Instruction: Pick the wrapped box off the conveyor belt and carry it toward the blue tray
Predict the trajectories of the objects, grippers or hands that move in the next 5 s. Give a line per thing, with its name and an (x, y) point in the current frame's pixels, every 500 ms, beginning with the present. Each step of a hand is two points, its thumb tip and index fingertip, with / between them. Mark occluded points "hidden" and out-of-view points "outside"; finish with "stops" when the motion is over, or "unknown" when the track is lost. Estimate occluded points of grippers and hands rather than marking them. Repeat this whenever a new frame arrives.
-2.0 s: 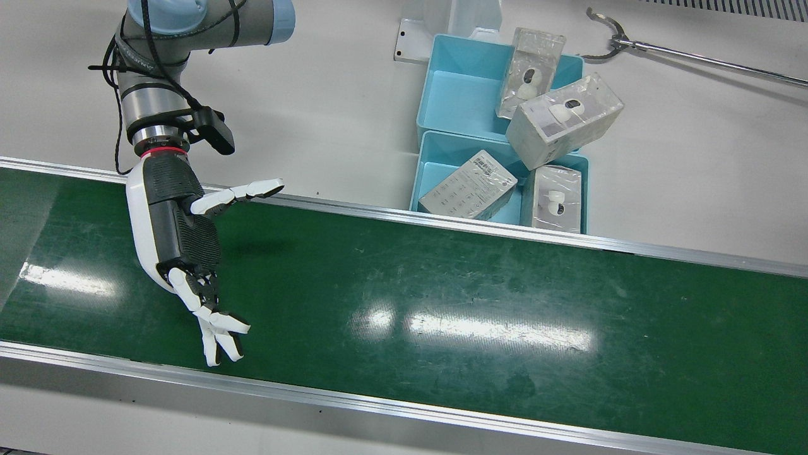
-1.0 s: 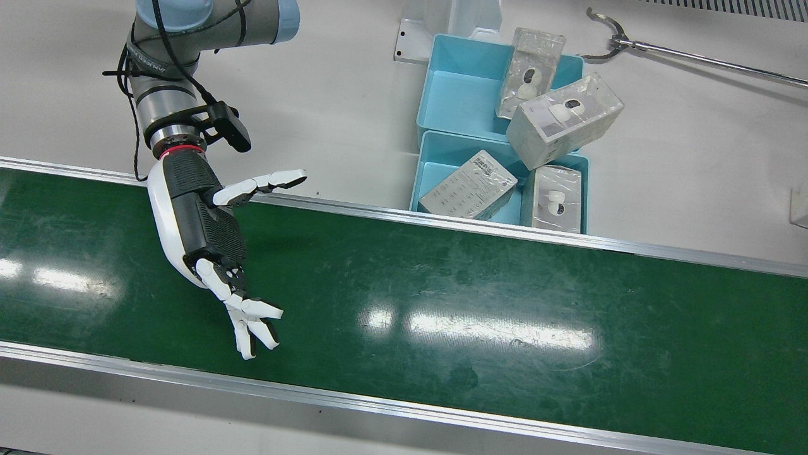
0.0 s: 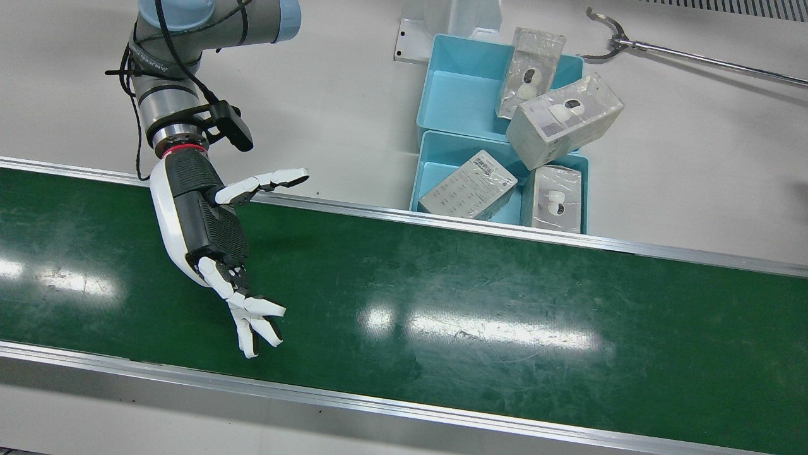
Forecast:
plastic-wrapped white box: hidden hidden hidden (804, 352) (798, 347) (789, 341) (769, 335) (750, 329) (725, 324) (699, 320) (672, 316)
white five-fingered robot hand: (308, 174)/(284, 311) (309, 179)/(287, 313) (311, 182)/(290, 315) (312, 184)/(288, 315) (305, 186)/(273, 314) (301, 185)/(263, 313) (312, 175)/(279, 309) (323, 166)/(295, 305) (321, 169)/(294, 307) (319, 172)/(293, 309) (318, 174)/(292, 311)

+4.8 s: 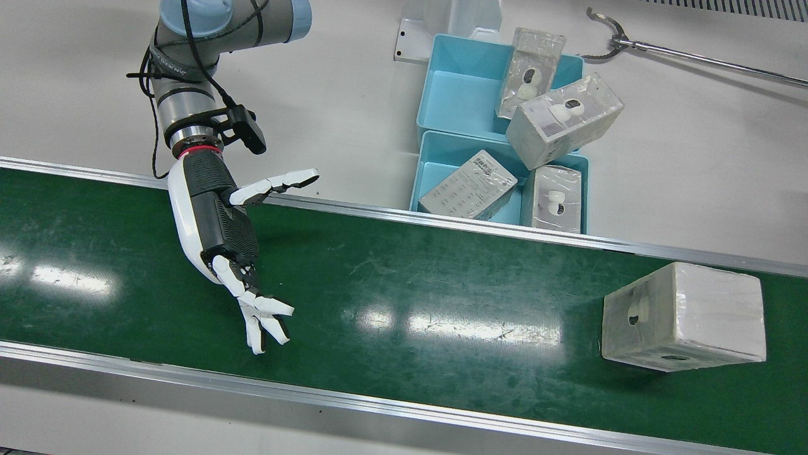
plastic-wrapped white box: (684, 317) (653, 313) (622, 309) (589, 304) (557, 299) (525, 294) (494, 290) (462, 286) (429, 281) (395, 276) (360, 272)
white five-fingered robot hand: (318, 174)/(293, 311) (317, 174)/(290, 312) (316, 175)/(288, 313) (317, 177)/(291, 312) (318, 179)/(292, 311) (315, 185)/(288, 314) (313, 189)/(285, 318) (312, 193)/(283, 322) stops

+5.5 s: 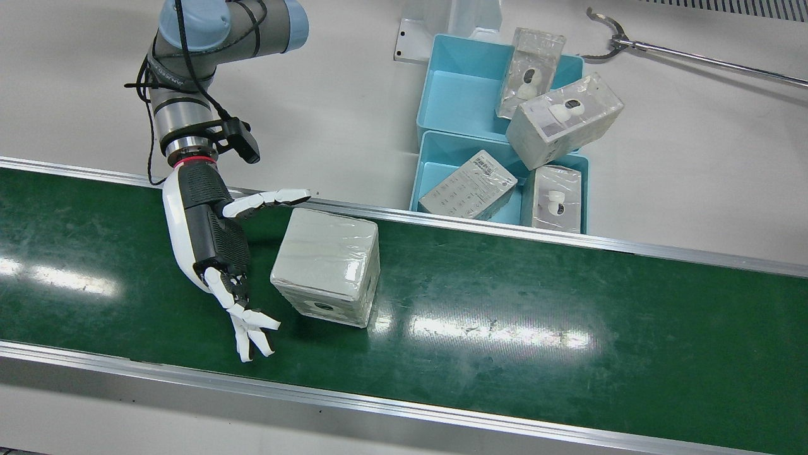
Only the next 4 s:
plastic-wrapped white box: (326, 267) (295, 262) (335, 236) (392, 204) (449, 172) (510, 139) (539, 177) (554, 195) (561, 191)
white five-fingered robot hand: (311, 195)/(279, 325) (308, 202)/(277, 328) (336, 185)/(319, 292) (371, 162)/(373, 247) (407, 139)/(427, 201) (470, 112)/(502, 177) (518, 84)/(559, 193) (506, 90)/(534, 210) (476, 106)/(489, 217)

